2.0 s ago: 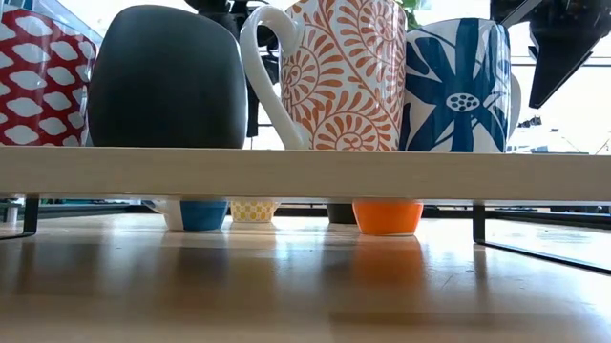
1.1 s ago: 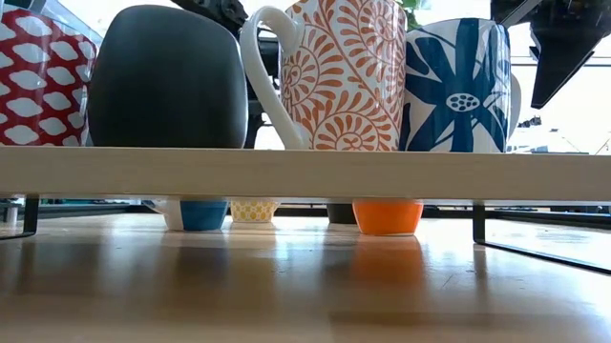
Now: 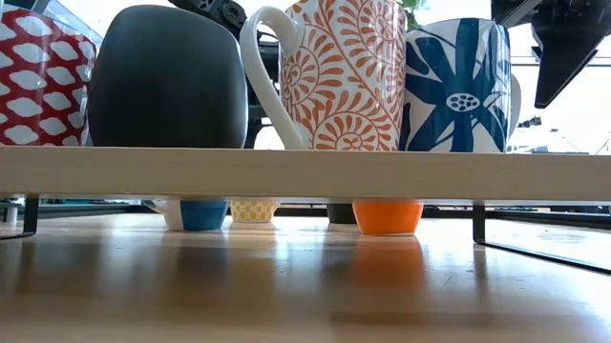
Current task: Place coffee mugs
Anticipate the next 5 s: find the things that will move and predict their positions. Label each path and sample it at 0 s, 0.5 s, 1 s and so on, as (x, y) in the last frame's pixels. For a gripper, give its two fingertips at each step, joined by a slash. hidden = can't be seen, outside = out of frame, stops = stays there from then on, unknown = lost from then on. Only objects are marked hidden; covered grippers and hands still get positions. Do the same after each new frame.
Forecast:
white mug with yellow dots: (254, 184) (254, 184) (248, 178) (225, 146) (212, 14) hidden hidden hidden (111, 18) (110, 42) (110, 57)
left gripper: (215, 160)/(244, 162) (222, 166)/(240, 167) (220, 160)/(232, 161) (200, 124)/(213, 124) outside outside outside outside outside outside outside
right gripper: (536, 107)/(544, 109) (538, 107)/(547, 109) (538, 107)/(547, 108) (537, 106)/(545, 108) (531, 100)/(539, 102) (521, 91)/(529, 92) (527, 93)/(536, 95) (534, 96)/(543, 98) (538, 98)/(548, 100) stops

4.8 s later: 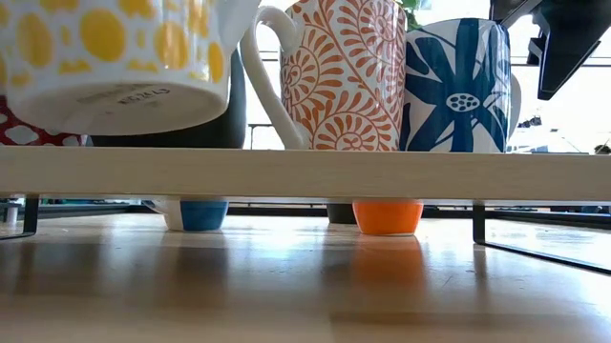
white mug with yellow dots: (115, 53) (103, 63) (90, 67) stops
blue and white color-block mug: (193, 186) (193, 186) (193, 186) (193, 186) (193, 186) (193, 186) (193, 186) (191, 186) (184, 185) (230, 129) (267, 84)
left gripper: outside outside outside outside outside outside (183, 119)/(229, 122) (190, 160)/(224, 161) (196, 167)/(210, 167) (231, 105)/(245, 104) (259, 55)/(272, 53)
right gripper: (538, 98)/(548, 100) (538, 98)/(548, 100) (538, 98)/(548, 100) (537, 98)/(547, 100) (536, 96)/(545, 98) (534, 93)/(544, 95) (544, 93)/(554, 95) (547, 96)/(557, 98) (547, 97)/(557, 99) (550, 98)/(560, 99) (560, 101)/(571, 102)

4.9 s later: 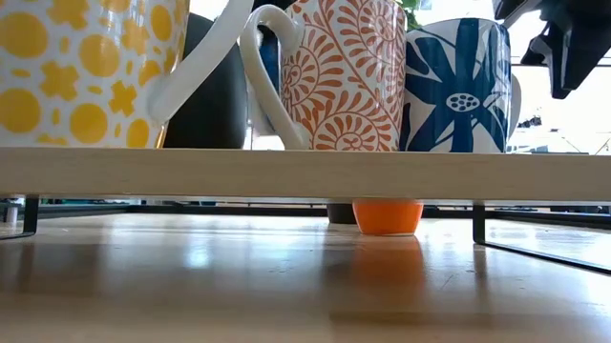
blue and white color-block mug: (267, 84) hidden hidden hidden hidden hidden (395, 28) (394, 42) (415, 47) (424, 51) (421, 47)
right gripper: (553, 98)/(563, 99) (590, 112)/(600, 111) (591, 112)/(602, 111) (593, 112)/(603, 111) (589, 112)/(599, 111) (585, 112)/(595, 111) (582, 111)/(592, 111) (581, 111)/(592, 111) (581, 111)/(591, 111) (578, 111)/(589, 111) (575, 111)/(586, 111)

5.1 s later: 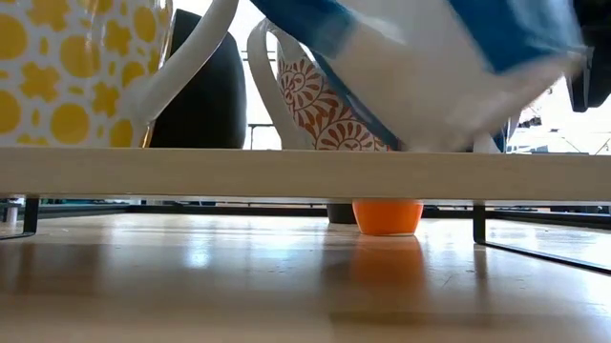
blue and white color-block mug: (420, 46) (370, 27) (363, 41) (359, 50) (384, 47) (418, 44) (390, 57) (378, 57) hidden hidden (258, 21)

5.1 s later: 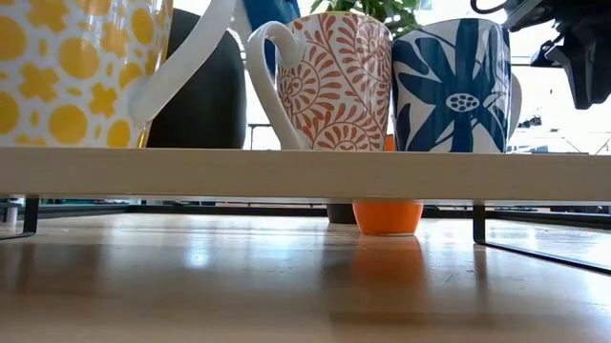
blue and white color-block mug: (258, 21) (246, 82) (228, 89) (210, 97) hidden hidden (199, 177) (204, 177) (210, 176) stops
left gripper: outside (244, 57)/(258, 55) (228, 66)/(241, 64) (212, 75)/(225, 74) (194, 93)/(207, 92) (196, 129)/(209, 128) (208, 156)/(221, 155) (214, 156)/(227, 155) (219, 156)/(233, 155) stops
right gripper: (577, 109)/(587, 110) (576, 109)/(586, 110) (570, 106)/(580, 107) (563, 103)/(574, 104) (559, 101)/(569, 102) (557, 100)/(567, 101) (553, 98)/(563, 99) stops

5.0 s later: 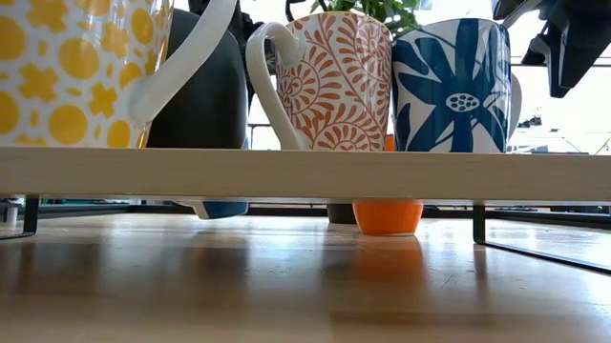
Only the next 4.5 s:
blue and white color-block mug: (211, 176) (219, 177) (226, 177) (252, 181) (242, 182) (232, 184) (221, 185) stops
left gripper: (221, 156)/(234, 155) (228, 157)/(242, 156) (234, 157)/(247, 156) (241, 160)/(255, 156) (232, 159)/(253, 156) (224, 158)/(250, 156) (216, 156)/(248, 156) (196, 131)/(231, 132) (177, 106)/(213, 108) (158, 81)/(196, 84)
right gripper: (551, 96)/(561, 97) (546, 97)/(557, 99) (542, 97)/(553, 99) (543, 98)/(553, 99) (543, 98)/(553, 99) (543, 98)/(553, 99) (543, 98)/(553, 99) (533, 90)/(542, 91) (522, 82)/(530, 83) (512, 74)/(519, 75)

